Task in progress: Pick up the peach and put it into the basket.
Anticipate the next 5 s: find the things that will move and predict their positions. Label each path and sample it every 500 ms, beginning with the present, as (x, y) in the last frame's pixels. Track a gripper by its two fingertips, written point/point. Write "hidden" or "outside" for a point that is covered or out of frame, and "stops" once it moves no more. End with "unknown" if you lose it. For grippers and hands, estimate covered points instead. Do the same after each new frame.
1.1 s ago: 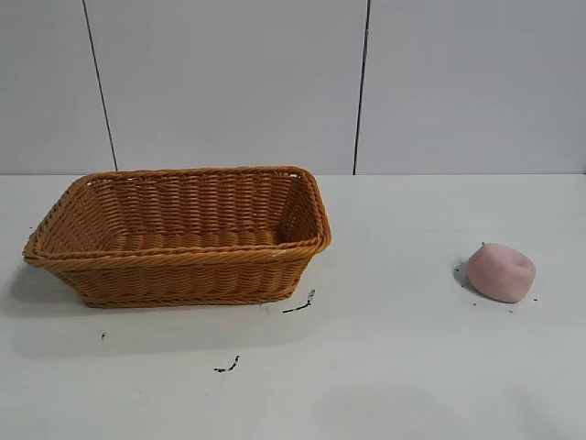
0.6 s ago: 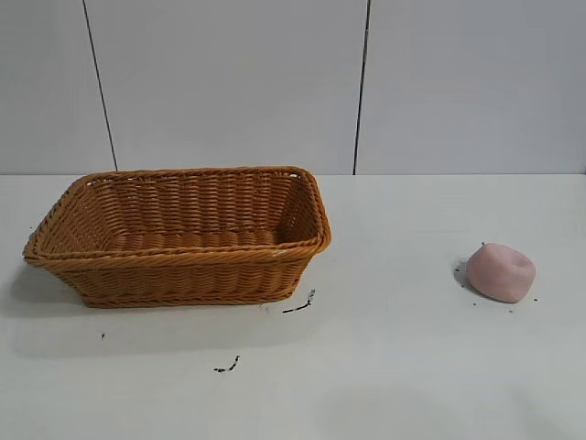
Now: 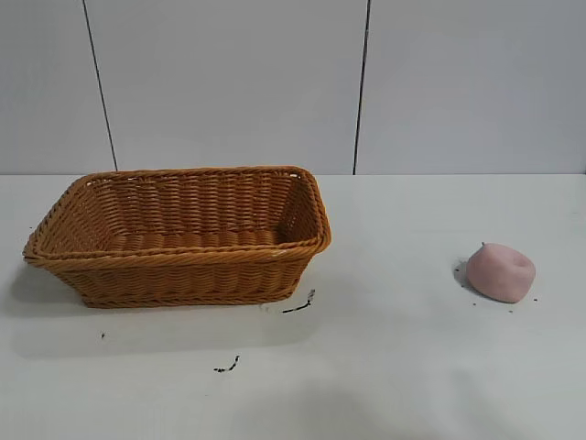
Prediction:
pink peach: (501, 272) (501, 272) (501, 272) (501, 272) (501, 273) (492, 229) (469, 128) (439, 32) (268, 76) (230, 202) (220, 236)
black robot gripper: outside outside outside (459, 260)/(544, 256) (459, 277)/(536, 272) (461, 237)/(519, 229) (448, 135)/(489, 126) (428, 37)/(452, 27) (260, 83)/(281, 71) (220, 208)/(246, 192) (193, 215)/(264, 189)

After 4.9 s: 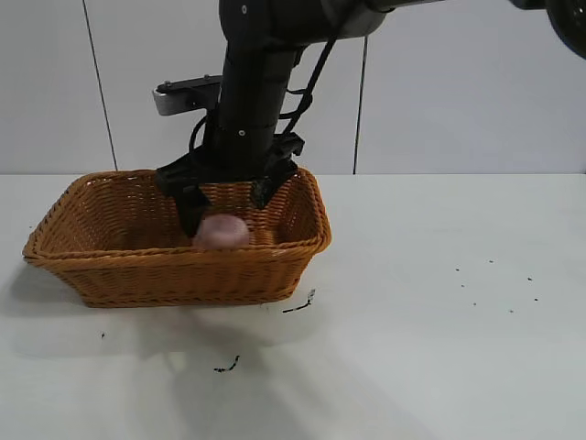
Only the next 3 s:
black robot gripper: (190, 236)/(259, 208) (215, 109)/(294, 95) (387, 83)/(464, 82) (455, 79)/(537, 82) outside outside outside

